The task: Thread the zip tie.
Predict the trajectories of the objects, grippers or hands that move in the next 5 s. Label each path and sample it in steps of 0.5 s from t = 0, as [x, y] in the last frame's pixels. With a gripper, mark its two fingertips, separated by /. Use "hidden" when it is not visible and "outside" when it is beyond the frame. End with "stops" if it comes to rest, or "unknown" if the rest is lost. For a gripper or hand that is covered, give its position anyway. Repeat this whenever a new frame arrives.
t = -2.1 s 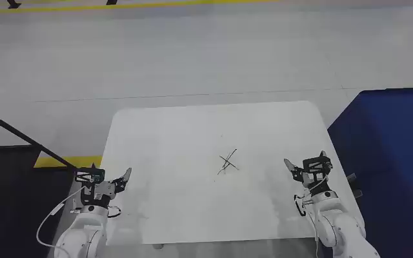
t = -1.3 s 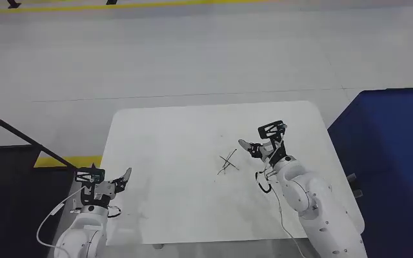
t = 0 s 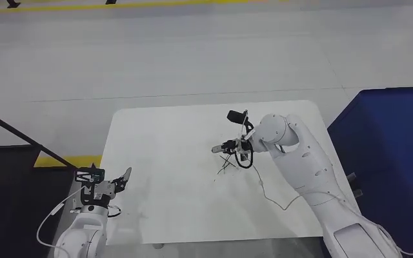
robot's right gripper: [212, 151]/[241, 155] [217, 150]/[233, 155] [217, 156]/[231, 159] [218, 156]/[232, 159] [216, 157]/[230, 160] [216, 154]/[229, 158] [222, 158]/[234, 162] [224, 158]/[235, 161] [227, 157]/[234, 159] [228, 158]/[228, 158] [230, 154]/[230, 154]

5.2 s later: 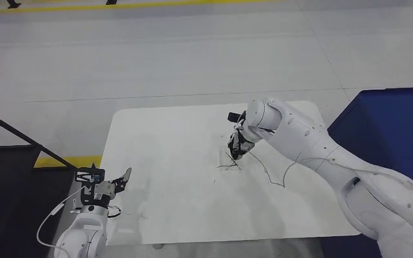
black zip tie: [233, 154] [235, 164] [236, 174] [232, 180] [227, 186] [222, 194] [218, 201] [214, 209] [212, 208] [209, 205] [204, 201]
robot's left gripper: [92, 165]/[133, 169] [92, 165]/[133, 169] [106, 163]/[146, 172] [109, 163]/[150, 173] [150, 171]/[172, 189] [174, 187]/[182, 195] [188, 190]/[179, 185] [206, 192]/[206, 191] [208, 191]/[208, 190] [209, 190]/[209, 190] [200, 185]/[200, 185]
robot's right gripper: [231, 155]/[231, 155] [241, 176]/[241, 176] [232, 182]/[232, 182] [231, 182]/[231, 182] [224, 197]/[224, 197] [221, 208]/[221, 208] [219, 210]/[219, 210] [215, 219]/[215, 219] [213, 217]/[213, 217] [210, 217]/[210, 217] [213, 210]/[213, 210]

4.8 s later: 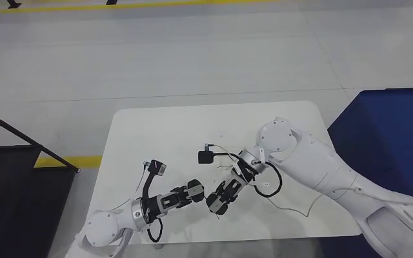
black zip tie: [208, 203] [199, 198] [194, 194] [194, 185] [196, 175] [196, 175] [196, 175] [196, 174] [197, 174] [200, 186] [205, 211]
robot's left gripper: [205, 187]/[205, 187] [193, 183]/[193, 183] [188, 181]/[188, 181] [182, 166]/[182, 166] [185, 164]/[185, 164] [185, 163]/[185, 163] [186, 164]/[185, 164] [185, 164]/[185, 164] [174, 164]/[160, 164] [181, 172]/[177, 164] [182, 174]/[180, 164]
robot's right gripper: [211, 213]/[211, 213] [219, 201]/[219, 201] [222, 205]/[224, 196] [217, 190]/[202, 181] [210, 174]/[196, 173] [195, 174]/[190, 173] [192, 175]/[190, 175] [190, 175]/[190, 175] [194, 173]/[194, 173] [199, 184]/[199, 184] [187, 212]/[187, 211]

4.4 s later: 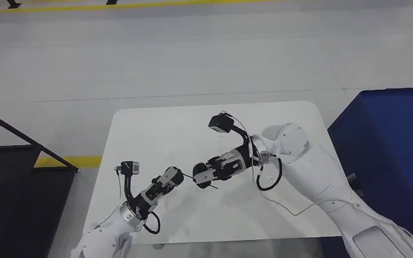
black zip tie: [199, 181] [204, 206] [209, 232] [214, 240] [219, 238] [225, 235] hidden hidden hidden hidden [231, 239]
robot's right gripper: [193, 181]/[193, 181] [193, 199]/[193, 198] [188, 240]/[188, 239] [211, 243]/[211, 242] [220, 217]/[220, 216] [229, 243]/[228, 243] outside outside outside outside [216, 254]/[215, 253]

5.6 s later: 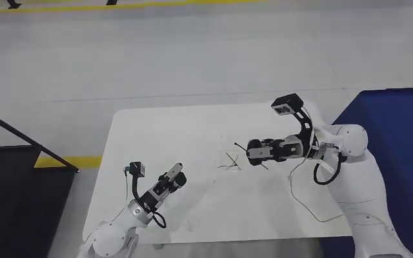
black zip tie: [251, 155] [272, 155] [276, 151] [280, 147] [284, 143] [289, 145] [293, 144] [295, 140] [298, 136] stops
robot's left gripper: [183, 174]/[180, 164] [183, 174]/[180, 164] [183, 174]/[180, 164] [183, 174]/[180, 164] [183, 174]/[180, 164] [183, 174]/[180, 164] [189, 165]/[187, 159] [218, 138]/[234, 135] [227, 146]/[262, 146] [223, 152]/[260, 151] [227, 156]/[260, 149]
robot's right gripper: [246, 155]/[246, 155] [268, 153]/[267, 153] [268, 153]/[268, 153] [269, 151]/[269, 151] [279, 141]/[279, 141] [284, 144]/[284, 144] [288, 138]/[287, 138] [293, 133]/[293, 133] stops

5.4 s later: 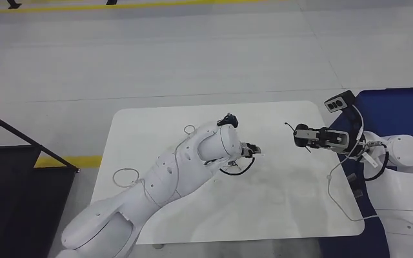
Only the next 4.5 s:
black zip tie: [298, 136] [298, 136] [298, 136] [298, 136] [306, 129] [313, 123] [314, 121] stops
robot's left gripper: [229, 158]/[263, 150] [232, 158]/[257, 145] [235, 158]/[246, 150] [244, 143]/[244, 143] [243, 133]/[244, 133] [242, 142]/[242, 142] [247, 149]/[247, 150] [248, 148]/[247, 150] [255, 119]/[248, 159] [251, 128]/[233, 164]
robot's right gripper: [293, 133]/[293, 133] [293, 133]/[293, 133] [293, 133]/[293, 133] [293, 133]/[293, 133] [293, 133]/[293, 133] [312, 115]/[312, 115] stops

